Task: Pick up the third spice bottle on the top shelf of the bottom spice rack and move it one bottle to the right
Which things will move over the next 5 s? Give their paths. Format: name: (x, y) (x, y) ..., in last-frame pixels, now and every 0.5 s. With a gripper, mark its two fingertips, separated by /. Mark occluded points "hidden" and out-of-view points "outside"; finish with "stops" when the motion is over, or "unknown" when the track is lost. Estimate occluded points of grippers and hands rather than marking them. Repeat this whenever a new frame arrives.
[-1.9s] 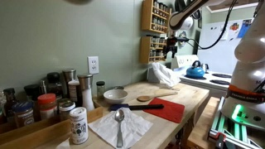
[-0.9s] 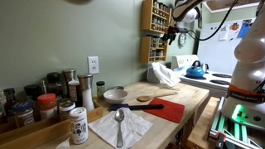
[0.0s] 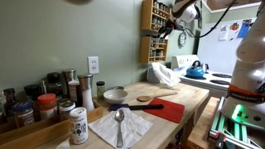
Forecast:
gripper: (164, 37)/(158, 37) (160, 37)/(155, 36) (158, 37)/(153, 36) (158, 37)/(153, 36) (159, 38)/(154, 37) (157, 38)/(154, 38) (157, 38)/(154, 38) (158, 37)/(155, 37) (158, 36)/(155, 35) (157, 38)/(154, 38) (159, 38)/(154, 37)

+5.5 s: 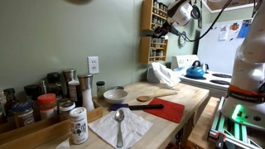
glass spice bottle with black cap: (156, 41) (156, 41) (156, 41) (156, 41) (156, 39) (157, 38) (158, 36) (159, 34) (159, 34) (160, 34) (162, 35)
gripper: (158, 38)/(153, 36) (157, 37)/(152, 36) (156, 38)/(153, 37) (156, 38)/(153, 37) (159, 36)/(155, 35) (159, 35)/(156, 33) (160, 35)/(157, 33) (162, 31)/(159, 28) (163, 31)/(160, 28) (163, 31)/(160, 28) (167, 34)/(163, 31)

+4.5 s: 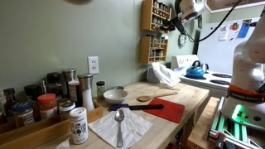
glass spice bottle with black cap: (159, 34) (162, 35) (164, 35) (166, 36) (165, 36) (165, 37) (164, 37) (163, 36) (163, 37) stops
gripper: (163, 31)/(160, 28) (166, 34)/(163, 31) (168, 34)/(164, 31) (169, 33)/(166, 31) (168, 31)/(164, 29) (167, 33)/(163, 31) (168, 33)/(164, 31) (167, 32)/(162, 30) (166, 33)/(162, 32) (165, 35)/(161, 33) (166, 35)/(162, 32)

